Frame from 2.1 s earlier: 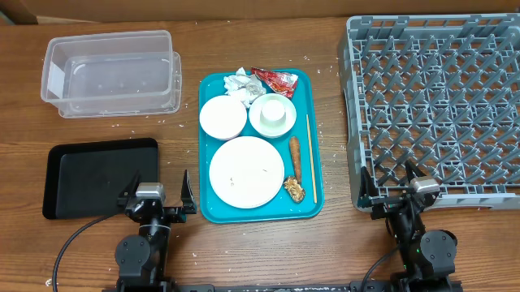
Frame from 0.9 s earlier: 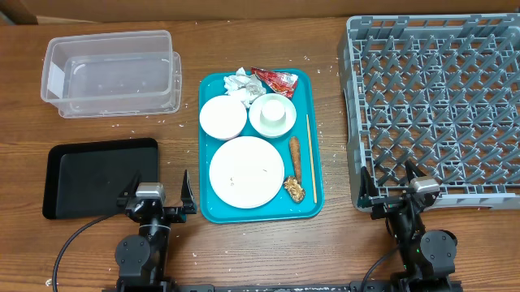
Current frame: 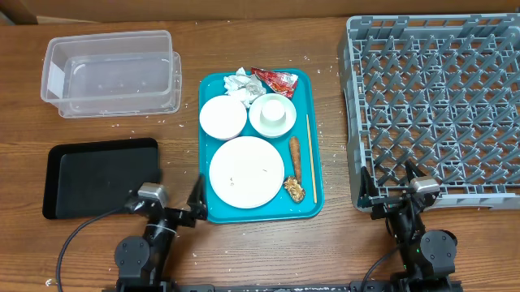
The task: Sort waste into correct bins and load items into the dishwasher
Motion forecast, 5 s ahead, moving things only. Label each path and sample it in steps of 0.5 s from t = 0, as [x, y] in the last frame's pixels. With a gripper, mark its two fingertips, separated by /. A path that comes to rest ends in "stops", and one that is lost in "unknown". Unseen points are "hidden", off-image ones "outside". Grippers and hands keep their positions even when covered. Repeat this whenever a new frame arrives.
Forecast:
robot's left gripper: [163, 170]/[202, 176] [211, 182]/[227, 198] [206, 183]/[230, 189] [223, 175]/[253, 171] [235, 170]/[280, 169] [255, 153]/[296, 153] [255, 153]/[294, 156] [253, 150]/[292, 153] [257, 153]/[293, 158] [261, 156]/[298, 159] [265, 151]/[301, 151]

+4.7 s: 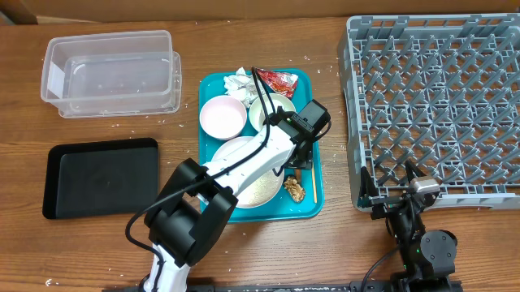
large white plate: [246, 172] [246, 172] [246, 172] [246, 172] [245, 173] [242, 175] [240, 176] [240, 178] [243, 180] [243, 180] [238, 180]
white rice grains: [248, 180] [248, 180] [248, 180] [248, 180] [247, 181] [245, 183] [243, 185] [243, 186] [245, 188] [245, 188] [240, 187]
robot's left gripper: [263, 157]/[297, 159] [268, 155]/[296, 153] [266, 160]/[289, 157] [266, 166]/[283, 163] [275, 167]/[284, 166] [278, 166]/[279, 166] [275, 171]/[275, 171] [277, 179]/[278, 179] [280, 180]/[280, 180] [282, 178]/[282, 178] [277, 180]/[277, 180]

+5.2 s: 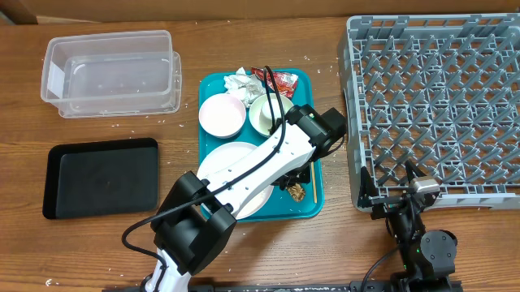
large white plate: [235, 180] [226, 178] [209, 168] [164, 154] [141, 152] [132, 150] [131, 148] [127, 147] [123, 147] [112, 149] [110, 144]
white rice grains: [237, 187] [227, 185] [210, 174] [165, 161] [143, 161] [132, 163] [129, 168] [124, 174] [118, 178] [113, 181] [113, 182]
robot's left gripper: [273, 182]/[273, 182] [265, 180]/[265, 180] [250, 170]/[250, 170] [205, 148]/[206, 148] [177, 127]/[177, 127] [162, 124]/[162, 124] [153, 118]/[154, 118] [140, 118]/[140, 118] [134, 119]/[134, 119] [115, 124]/[115, 124] [112, 118]/[112, 118]

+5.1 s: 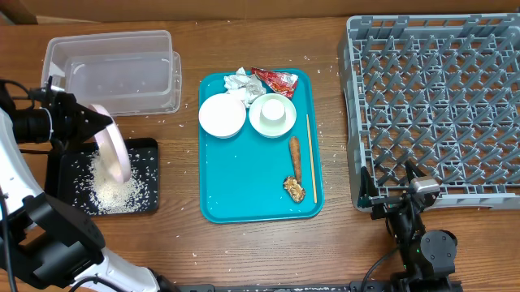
large white plate: [110, 143] [115, 141] [119, 139] [123, 139] [130, 145] [183, 159] [237, 176] [240, 182] stops
robot's left gripper: [111, 120]/[111, 120] [116, 122]/[116, 122] [118, 127]/[118, 127] [115, 123]/[115, 123] [123, 129]/[123, 129] [201, 144]/[202, 144] [271, 171]/[271, 171] [272, 179]/[272, 179] [273, 177]/[277, 176] [269, 167]/[281, 167] [219, 121]/[258, 113]

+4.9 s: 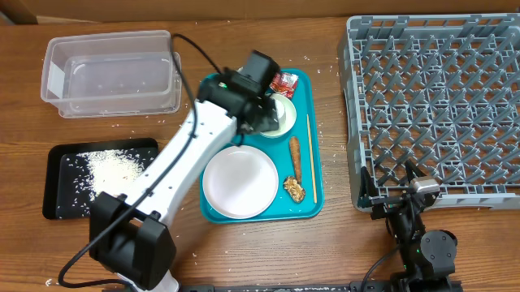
robot's left gripper: [224, 127]/[265, 121] [220, 116]/[256, 118] [224, 118]/[259, 121] [224, 115]/[252, 116] [221, 113]/[250, 113] [227, 119]/[241, 119] [250, 148]/[275, 150] [279, 174]/[314, 177] [277, 148]/[311, 152] [266, 131]/[301, 134] [232, 114]/[272, 113]

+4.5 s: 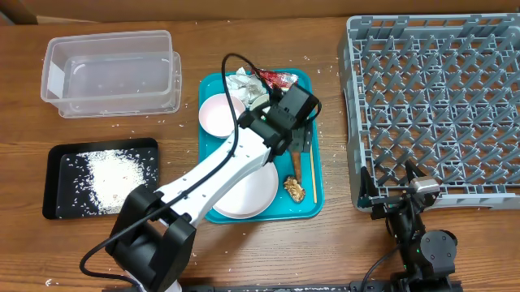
robot's left gripper: [266, 131]/[301, 134] [232, 114]/[272, 113] [154, 111]/[190, 93] [139, 107]/[173, 86] stops
robot's right gripper: [364, 168]/[406, 161] [364, 168]/[406, 161] [372, 165]/[415, 162] [358, 176]/[392, 155] [368, 182]/[396, 152] [334, 102]/[367, 87] [273, 101]/[309, 85] [254, 108]/[286, 95] [258, 111]/[291, 105] [257, 117]/[288, 111] [271, 97]/[295, 95]

